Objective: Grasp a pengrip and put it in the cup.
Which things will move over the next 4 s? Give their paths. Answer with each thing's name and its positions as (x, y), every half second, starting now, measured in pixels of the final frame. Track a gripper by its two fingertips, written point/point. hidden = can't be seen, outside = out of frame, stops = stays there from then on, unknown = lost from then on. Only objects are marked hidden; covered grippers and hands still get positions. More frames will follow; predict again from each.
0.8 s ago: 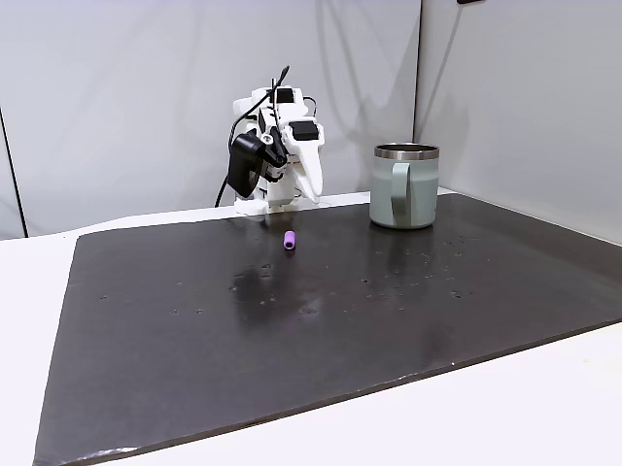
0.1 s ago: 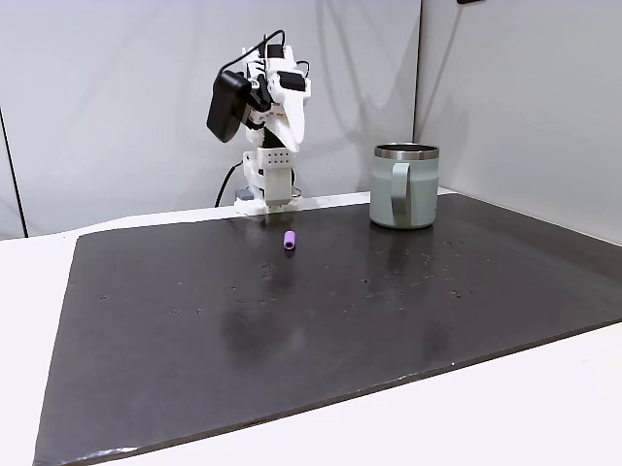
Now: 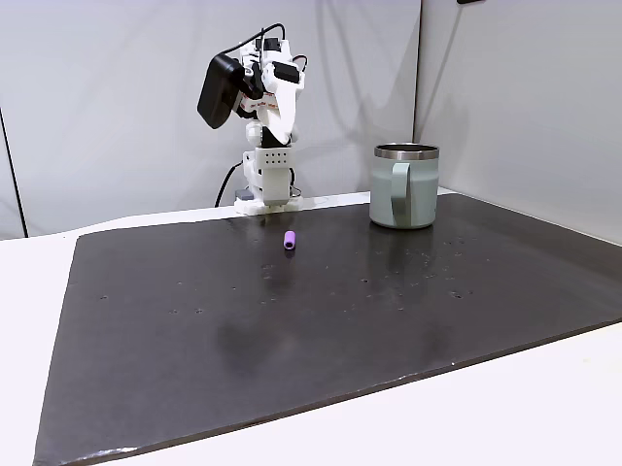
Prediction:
purple pen grip: (290, 240) (290, 240) (290, 240) (290, 240) (292, 237) (303, 222) (332, 189) (379, 142) (396, 127)
white robot gripper: (284, 144)/(287, 140) (256, 169)/(261, 166) (259, 197)/(276, 194) (263, 224)/(290, 223) (269, 243)/(303, 242) (290, 227)/(313, 226) (326, 193)/(341, 191) (371, 146)/(388, 144) (386, 130)/(406, 128)

